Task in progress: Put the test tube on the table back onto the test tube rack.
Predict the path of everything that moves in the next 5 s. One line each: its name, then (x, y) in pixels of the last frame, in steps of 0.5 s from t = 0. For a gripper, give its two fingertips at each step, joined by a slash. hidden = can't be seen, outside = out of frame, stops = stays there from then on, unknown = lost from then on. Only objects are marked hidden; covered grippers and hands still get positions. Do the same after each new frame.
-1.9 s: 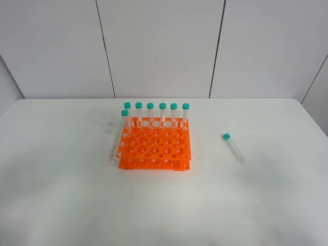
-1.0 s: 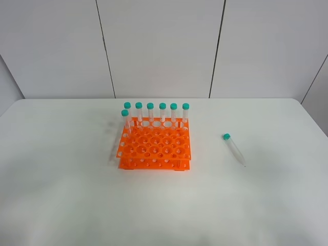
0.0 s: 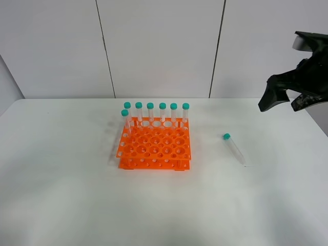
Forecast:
right gripper: (260, 109)/(294, 109) (233, 128)/(257, 122) (229, 140)/(253, 135) (231, 148)/(254, 147) (229, 151)/(251, 149) (228, 154)/(249, 152) (227, 157)/(246, 155) (227, 157)/(245, 155) (231, 158)/(243, 156) (235, 158)/(240, 157) (229, 133)/(235, 132)

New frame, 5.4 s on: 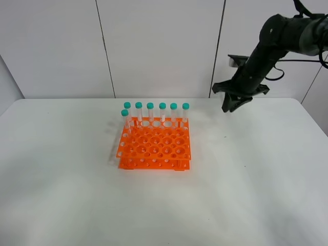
clear test tube with teal cap: hidden hidden (67, 90) (68, 92) (68, 96) (69, 100) (94, 115) (138, 139) (143, 143) (146, 146) (147, 146)
right gripper: (224, 112)/(231, 112) (157, 109)/(163, 112) (89, 107)/(94, 112) (66, 107)/(69, 114) (72, 109)/(71, 116) (79, 110)/(74, 118) (106, 124)/(98, 133) (148, 148)/(140, 158) (153, 152)/(145, 162) (156, 155)/(148, 165) (157, 155)/(149, 165)

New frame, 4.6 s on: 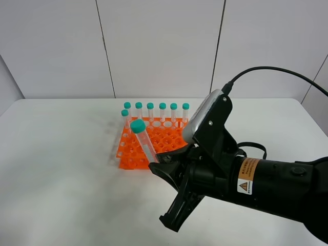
clear test tube with teal cap: (147, 147) (148, 146) (148, 146) (148, 146) (148, 146) (148, 146) (148, 146) (147, 143) (146, 138) (146, 135) (146, 135)
left gripper: outside outside outside (23, 131)/(44, 187) (69, 121)/(88, 166) (110, 118)/(129, 146) (125, 108)/(143, 134) (126, 104)/(145, 131) (127, 103)/(145, 130) (127, 102)/(145, 130) (132, 101)/(151, 133)
right gripper: (157, 155)/(149, 166) (157, 154)/(149, 165) (157, 154)/(149, 165) (157, 154)/(149, 165) (157, 154)/(149, 165) (157, 154)/(149, 165) (157, 154)/(149, 165) (157, 152)/(148, 162) (155, 148)/(147, 158) (154, 146)/(146, 155) (154, 146)/(146, 155)

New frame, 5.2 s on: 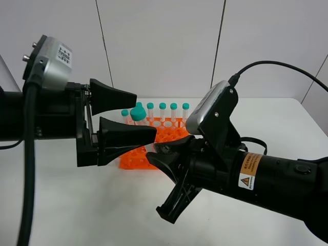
left gripper: (136, 100)/(156, 135) (136, 94)/(156, 128) (140, 98)/(155, 125) (145, 102)/(152, 118) (145, 103)/(150, 114) (143, 102)/(148, 112) stops
right gripper: (154, 146)/(146, 155) (154, 146)/(146, 155) (154, 145)/(146, 155) (154, 144)/(146, 154) (156, 140)/(142, 156) (167, 134)/(144, 159) (188, 129)/(158, 157) (223, 126)/(196, 144) (247, 123)/(239, 127) (262, 125)/(253, 134) (281, 122)/(274, 130)

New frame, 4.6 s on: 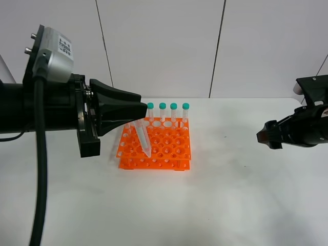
right gripper: (266, 126)/(257, 136) (287, 121)/(280, 128) (310, 124)/(305, 131) outside outside outside outside outside outside outside outside

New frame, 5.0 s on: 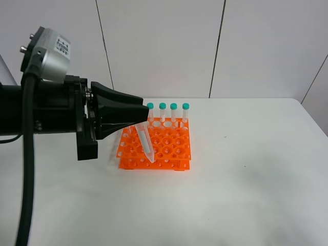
clear test tube with teal cap: (143, 135) (139, 134) (132, 113) (130, 105) (135, 110) (140, 111) (140, 109) (138, 111) (139, 110) (139, 110) (138, 113)
left gripper: (143, 104)/(149, 114) (139, 105)/(145, 114) (132, 85)/(141, 92) (130, 79)/(139, 85) (135, 90)/(143, 93) (142, 91)/(149, 94) (141, 89)/(148, 92) (138, 92)/(145, 95) (139, 90)/(145, 93) (139, 91)/(145, 94) (138, 94)/(144, 97)

